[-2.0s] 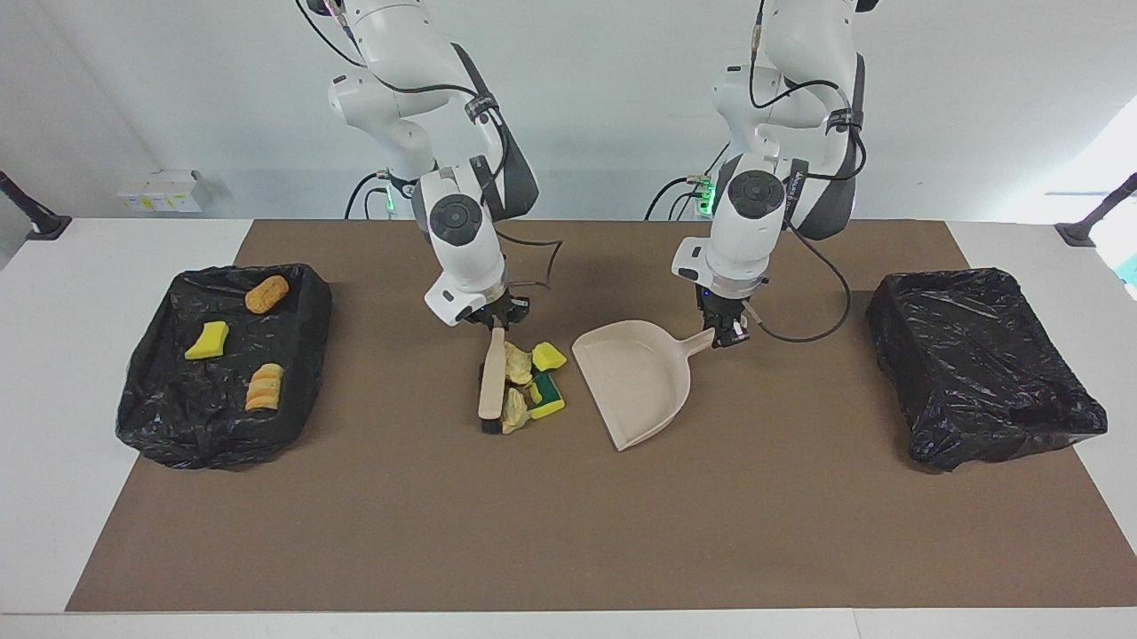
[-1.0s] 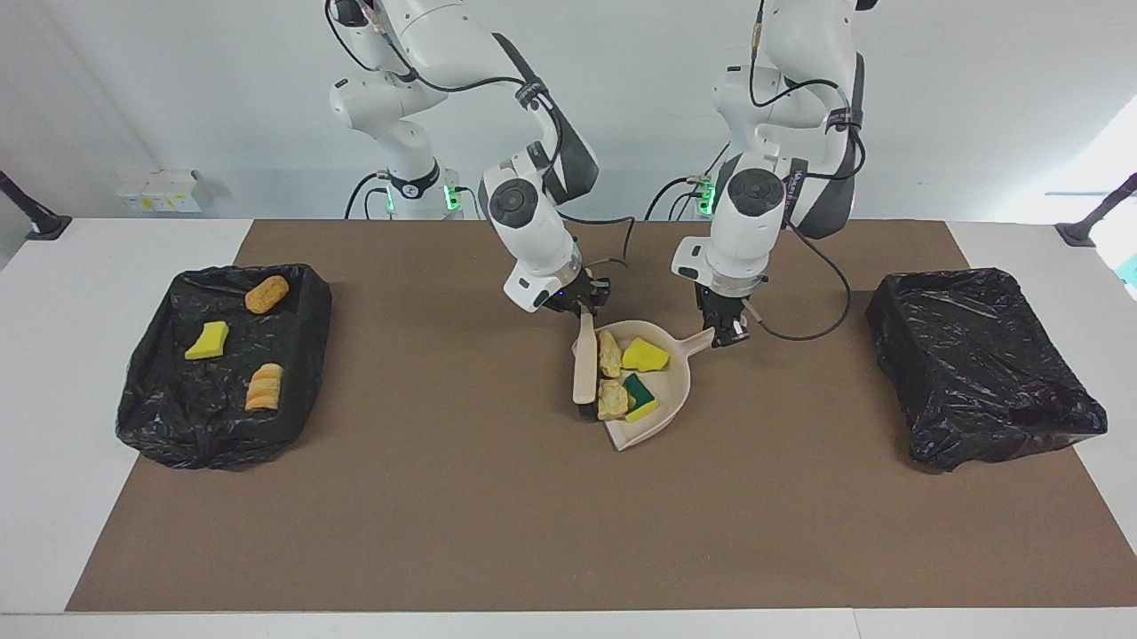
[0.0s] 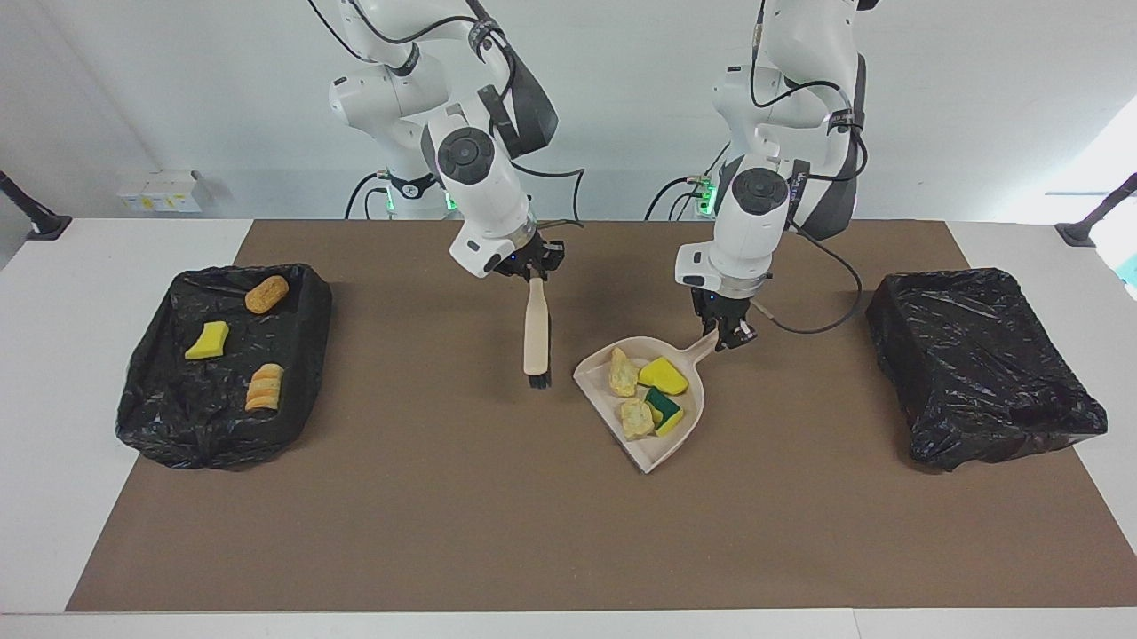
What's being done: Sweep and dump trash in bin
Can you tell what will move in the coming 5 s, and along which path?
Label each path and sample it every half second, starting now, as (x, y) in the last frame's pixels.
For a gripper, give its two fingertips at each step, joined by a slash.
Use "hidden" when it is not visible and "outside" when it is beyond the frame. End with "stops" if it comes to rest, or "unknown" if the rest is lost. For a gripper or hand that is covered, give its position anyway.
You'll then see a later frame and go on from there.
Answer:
beige hand brush: (537, 323) (552, 286) (582, 256) stops
beige dustpan: (645, 396) (676, 415) (762, 427) (835, 383) (928, 338) (1013, 324) (1048, 313) (1069, 323) (1063, 323) (1068, 326) (1079, 310)
toy croissant: (622, 373) (646, 397) (721, 415) (794, 369) (883, 323) (962, 313) (981, 306) (975, 332) (950, 359) stops
toy croissant: (634, 419) (673, 440) (765, 456) (835, 411) (930, 367) (1013, 353) (1023, 346) (986, 382) stops
yellow sponge piece: (663, 376) (691, 390) (766, 399) (841, 357) (933, 312) (1019, 298) (1060, 289) (1079, 304) (1038, 310) (1023, 322) (1014, 342)
green and yellow sponge piece: (663, 410) (698, 429) (780, 436) (852, 395) (945, 348) (1033, 335) (1060, 330) (1050, 351) (1023, 350) (1014, 362) (1012, 392)
robot's left gripper: (707, 338)/(719, 350) (727, 343)/(742, 353) (794, 342)/(812, 350) (879, 301)/(897, 312) (986, 253)/(1004, 265) (1069, 241)/(1090, 251) (1126, 229)/outside outside outside outside outside
robot's right gripper: (531, 279)/(544, 278) (539, 247)/(552, 245) (571, 226)/(583, 225) (572, 228)/(584, 228) (558, 228)/(600, 227) (513, 241)/(563, 238) (431, 257)/(487, 248) (338, 256)/(400, 244) (265, 245)/(330, 241) (220, 226)/(287, 226) (229, 213)/(296, 212)

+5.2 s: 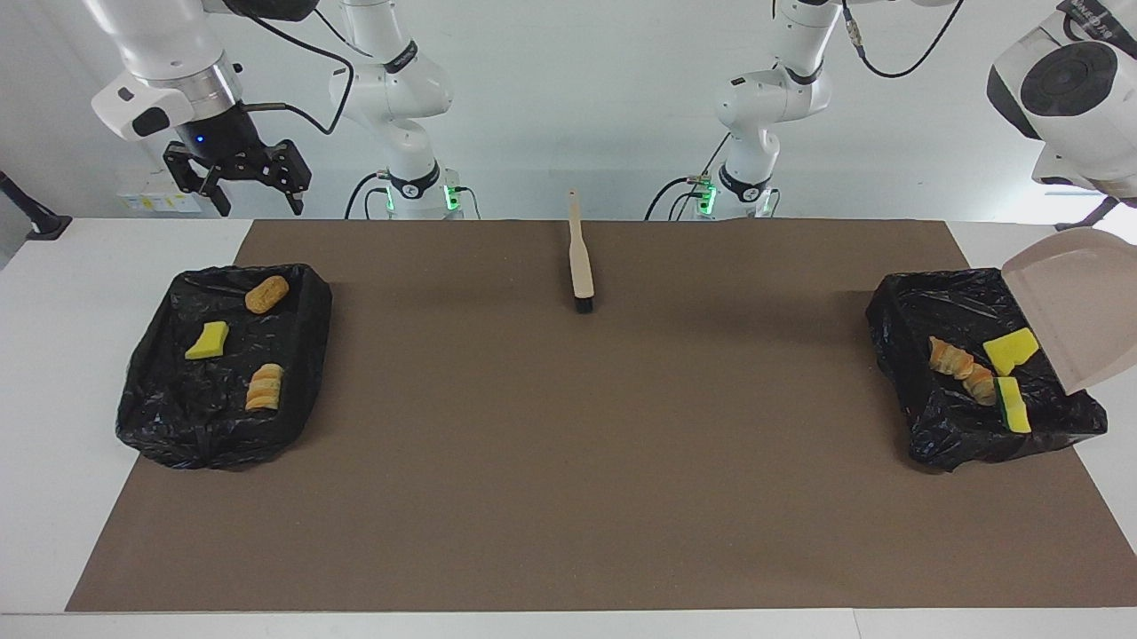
beige dustpan: (1084, 304) (1054, 314) (946, 338) (828, 356) (695, 376) (603, 406) (578, 411) stops
robot's left gripper: outside outside (1022, 240)/(1046, 250) (851, 259)/(873, 265) (694, 283)/(714, 287) (600, 333)/(618, 336) (572, 331)/(590, 333) (569, 335)/(586, 336) (556, 338)/(587, 337) (565, 343)/(613, 337) (653, 335)/(701, 326)
robot's right gripper: (229, 212)/(296, 211) (220, 201)/(286, 200) (221, 201)/(288, 200) (248, 204)/(316, 202) (247, 211)/(314, 210) (251, 226)/(317, 225) stops

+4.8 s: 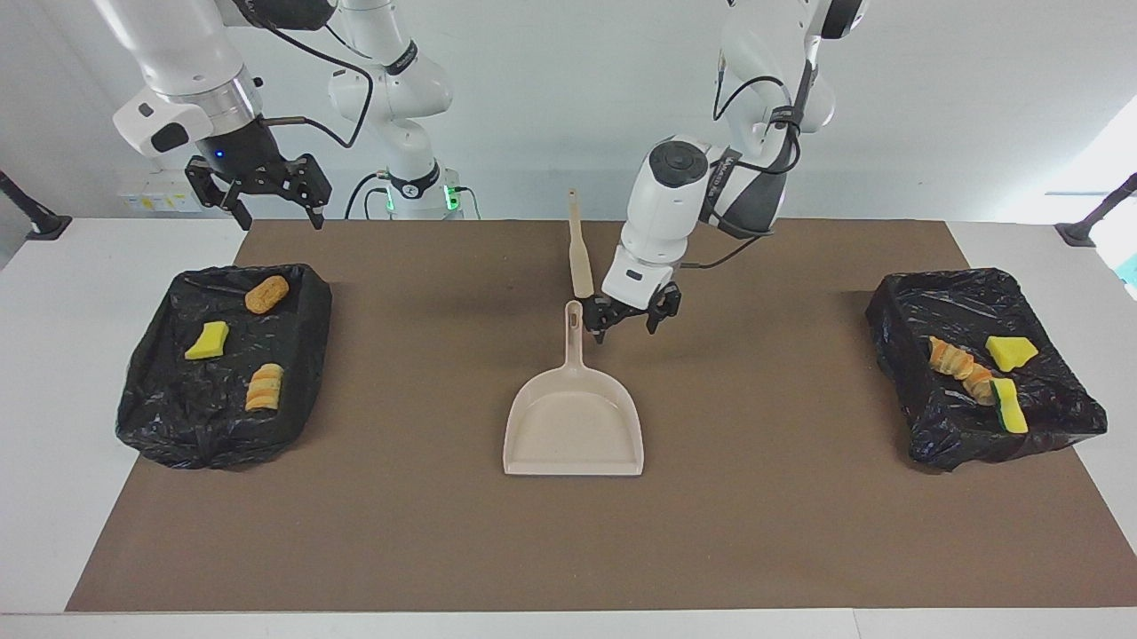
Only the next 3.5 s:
robot's left gripper: (602, 341)/(649, 332) (712, 331)/(762, 324) (791, 305)/(844, 306) (820, 281)/(875, 281) (855, 220)/(914, 220) (853, 192)/(914, 192) (854, 182)/(914, 182) (855, 183)/(916, 183)

